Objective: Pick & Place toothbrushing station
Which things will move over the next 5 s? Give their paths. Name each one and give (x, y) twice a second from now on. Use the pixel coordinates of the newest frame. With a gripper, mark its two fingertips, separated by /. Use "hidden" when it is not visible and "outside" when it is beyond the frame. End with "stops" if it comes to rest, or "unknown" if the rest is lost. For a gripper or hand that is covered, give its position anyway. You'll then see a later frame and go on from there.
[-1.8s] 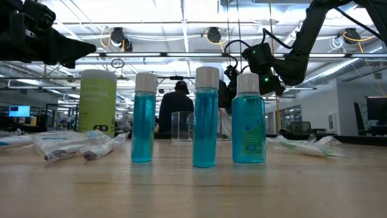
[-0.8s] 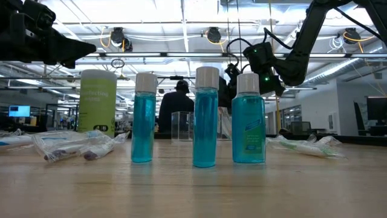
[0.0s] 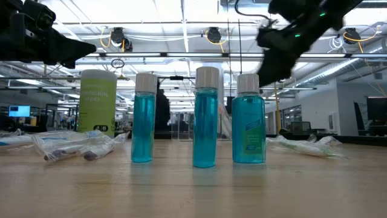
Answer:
wrapped orange toothbrush: (320, 143) (320, 143) (318, 143) (311, 142) stops
robot's right gripper: (251, 82)/(255, 86) (317, 115)/(319, 119) (328, 134)/(337, 138) (300, 133)/(309, 136) (286, 130)/(292, 135) (290, 130)/(295, 135) (293, 133)/(299, 135) (308, 141)/(310, 136) (297, 135)/(292, 128) (300, 133)/(302, 131) (302, 135)/(305, 132)

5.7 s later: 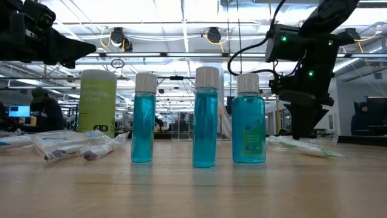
wrapped orange toothbrush: (312, 142) (315, 143) (318, 144) (283, 122) (249, 100) (221, 85) (220, 101) (220, 110) stops
robot's right gripper: (296, 136)/(303, 133) (302, 146)/(308, 142) (306, 143)/(307, 142) (297, 127)/(298, 126) (232, 68)/(233, 68) (221, 81)/(222, 81) (219, 98)/(220, 98) (220, 111)/(221, 112) (219, 110)/(222, 111) (217, 88)/(222, 92) (252, 105)/(254, 109)

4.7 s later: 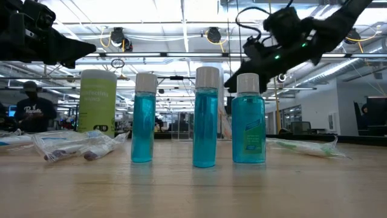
wrapped teal toothbrush: (294, 144) (293, 144) (293, 144) (290, 144) (289, 143) (284, 138) (275, 122) (261, 105) (241, 85) (228, 84) (217, 97)
robot's right gripper: (224, 85)/(228, 89) (269, 121)/(271, 124) (285, 137)/(288, 139) (295, 152)/(296, 150) (298, 152)/(301, 150) (292, 146)/(293, 145) (284, 138)/(284, 138) (260, 106)/(261, 106) (243, 87)/(243, 87) (227, 81)/(228, 82) (215, 89)/(215, 89)

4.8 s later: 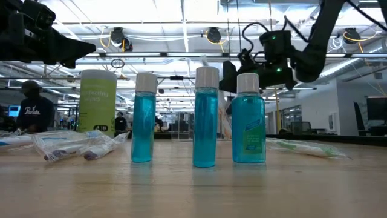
wrapped teal toothbrush: (219, 94) (213, 102) (211, 108) stops
robot's right gripper: (217, 85)/(217, 86) (215, 96)/(215, 96) (216, 104)/(217, 104) (214, 107)/(214, 107) (215, 110)/(215, 110) (215, 111)/(216, 111) (215, 111)/(216, 111) (214, 110)/(217, 111) (214, 91)/(220, 93) (215, 80)/(221, 82) (208, 73)/(213, 75)

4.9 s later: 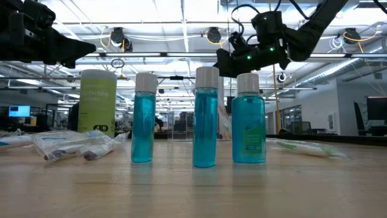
wrapped green toothbrush: (306, 148) (306, 148) (306, 148) (303, 148) (296, 146) (288, 144) (287, 144) (288, 144) (289, 144) (292, 144) (296, 143)
robot's right gripper: (209, 71)/(215, 73) (221, 67)/(223, 68) (264, 94)/(264, 97) (278, 135)/(280, 136) (275, 140)/(278, 139) (273, 140)/(270, 135) (269, 130)/(269, 127) (275, 139)/(282, 139) (283, 143)/(287, 142) (286, 148)/(288, 147) (284, 147)/(284, 147)

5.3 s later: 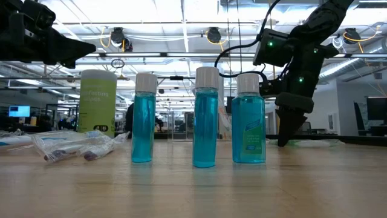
wrapped green toothbrush: (298, 143) (273, 113) (251, 97) (229, 82) (220, 86) (220, 100) (221, 106) (221, 109) stops
robot's right gripper: (282, 147)/(282, 146) (263, 111)/(263, 111) (232, 75)/(232, 75) (221, 63)/(221, 63) (218, 80)/(218, 80) (217, 94)/(217, 94) (220, 104)/(220, 105) (221, 110)/(221, 110) (221, 110)/(221, 110) (219, 108)/(222, 109) (216, 97)/(220, 100)

